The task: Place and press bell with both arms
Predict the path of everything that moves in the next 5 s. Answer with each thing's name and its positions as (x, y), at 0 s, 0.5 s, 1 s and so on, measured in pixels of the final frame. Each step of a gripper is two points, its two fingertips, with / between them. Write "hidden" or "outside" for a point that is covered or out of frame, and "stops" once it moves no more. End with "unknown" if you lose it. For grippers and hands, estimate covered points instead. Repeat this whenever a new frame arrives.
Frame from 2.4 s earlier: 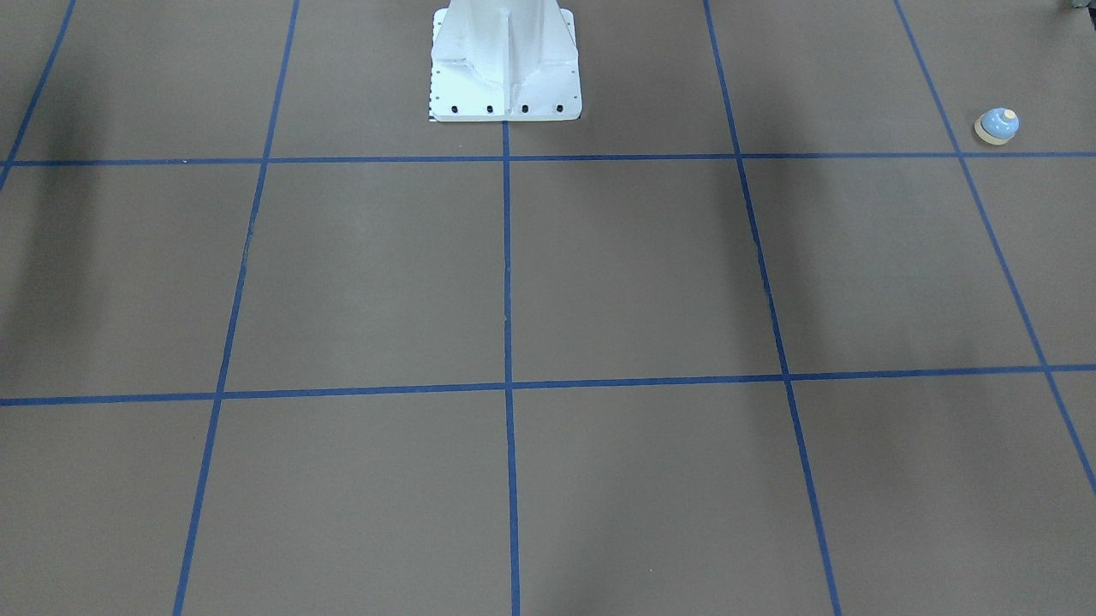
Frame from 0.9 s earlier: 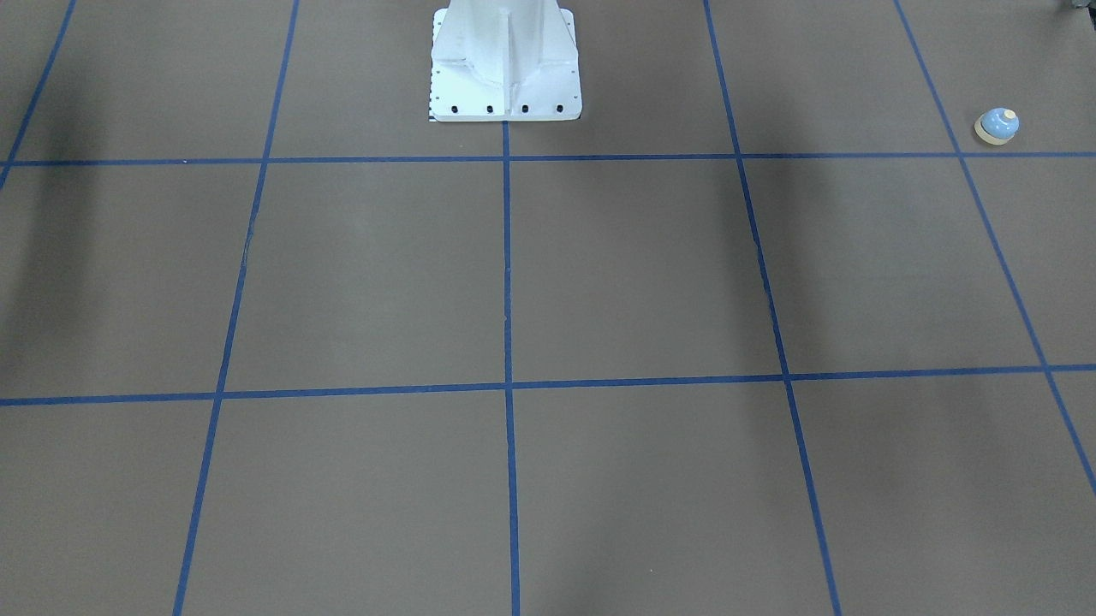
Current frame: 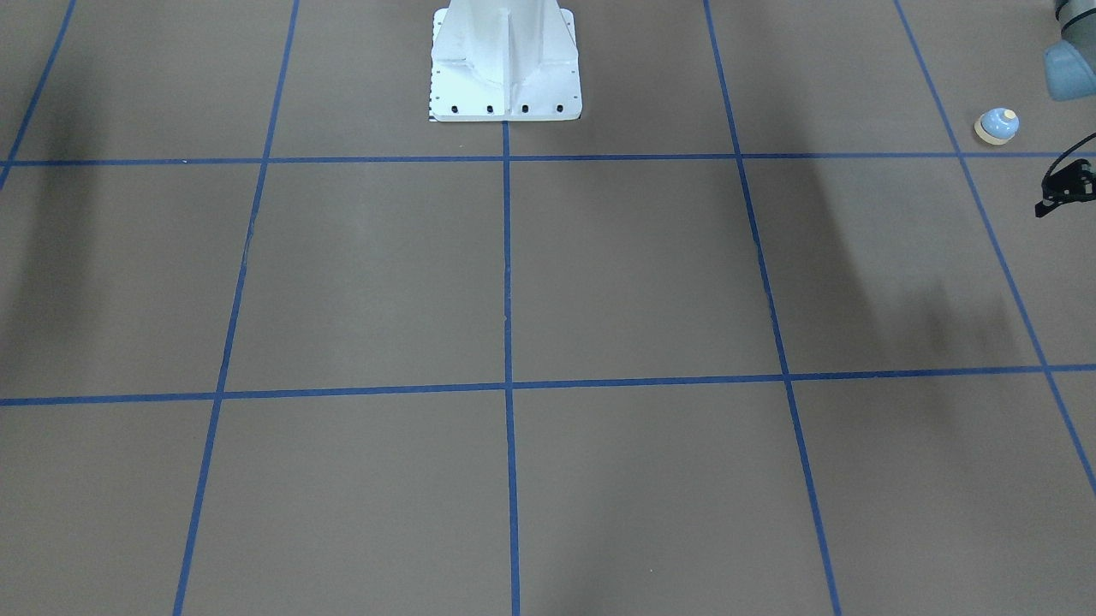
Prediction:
small blue bell: (997, 125) (997, 125) (997, 125) (997, 125) (997, 125) (996, 125) (994, 126) (992, 126) (976, 125) (944, 144) (871, 194)
robot's left gripper: outside/(1043, 214) (1057, 182)/(1004, 170) (1037, 135)/(988, 126) (1027, 121)/(980, 112) (1020, 124)/(974, 114) (1014, 129)/(968, 120) (1008, 128)/(966, 120) (1001, 127)/(968, 120) (987, 126)/(954, 116) (954, 141)/(919, 132) (906, 191)/(867, 183)

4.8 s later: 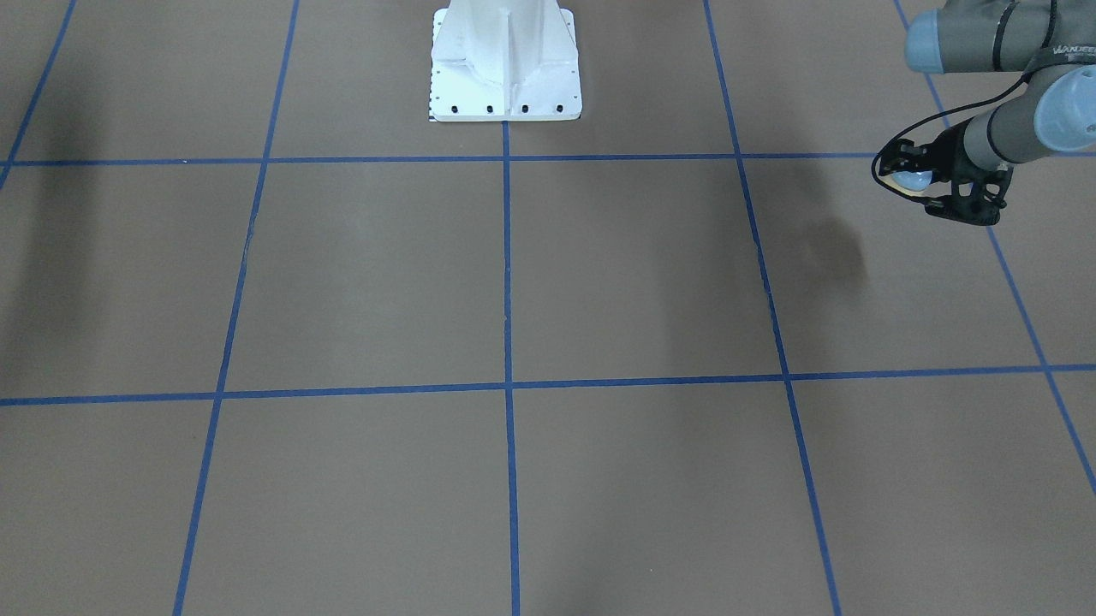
small blue bell: (911, 176) (793, 227) (674, 278) (561, 327) (547, 338) (533, 349) (524, 356) stops
robot's left gripper: (924, 175)/(886, 167) (859, 216)/(816, 211) (710, 260)/(663, 261) (585, 312)/(540, 318) (545, 333)/(502, 341) (542, 339)/(498, 346) (546, 340)/(484, 349) (622, 345)/(551, 352) (819, 331)/(745, 326) (1041, 297)/(961, 280) outside
robot's right gripper: outside outside outside outside outside outside outside outside (49, 258)/outside (222, 272)/(136, 300) (414, 286)/(335, 303)

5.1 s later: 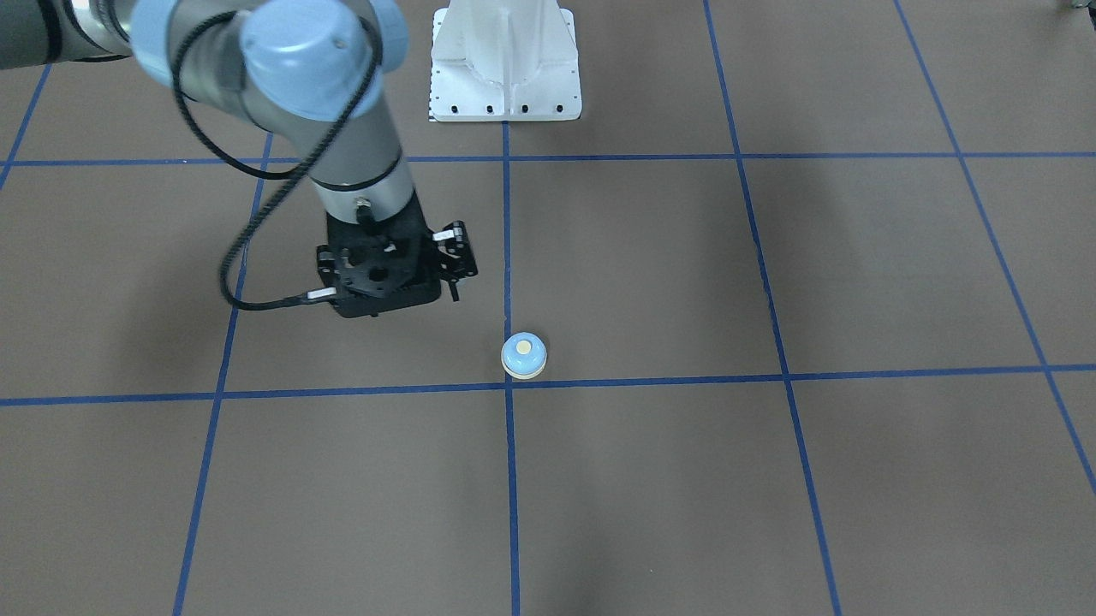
robot's right gripper: (446, 292)/(369, 307) (525, 334)/(475, 343) (514, 334)/(514, 334) (525, 341)/(525, 341) (533, 345)/(533, 345) (530, 346)/(530, 346) (533, 345)/(533, 345) (545, 347)/(543, 348) (514, 355)/(461, 361) (322, 363)/(239, 380) (41, 302)/outside

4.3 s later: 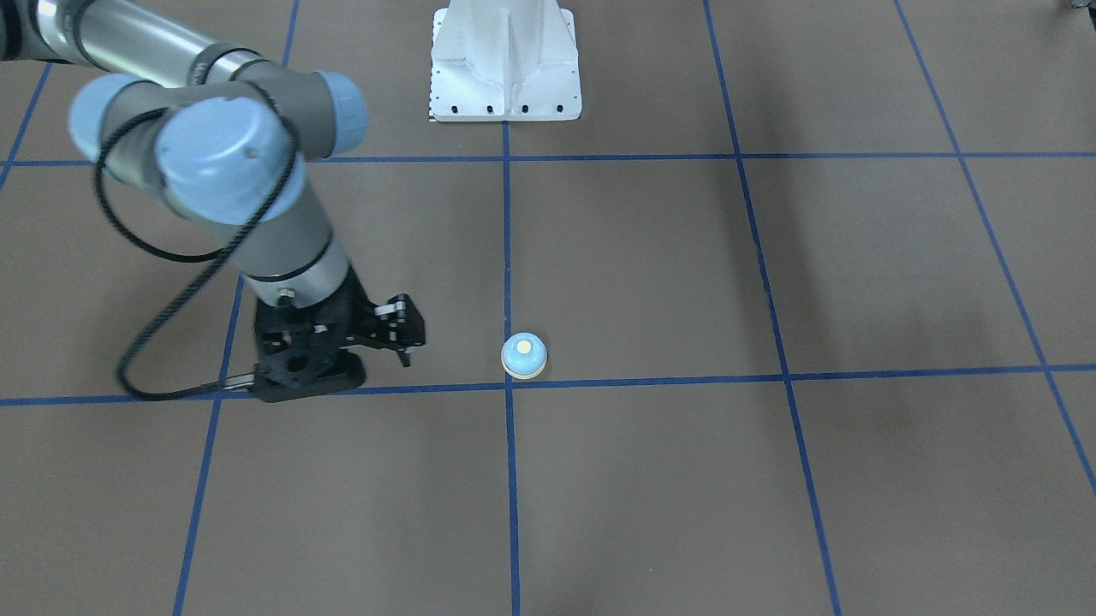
robot's right gripper: (422, 358)/(343, 371) (156, 337)/(64, 360) outside outside stops

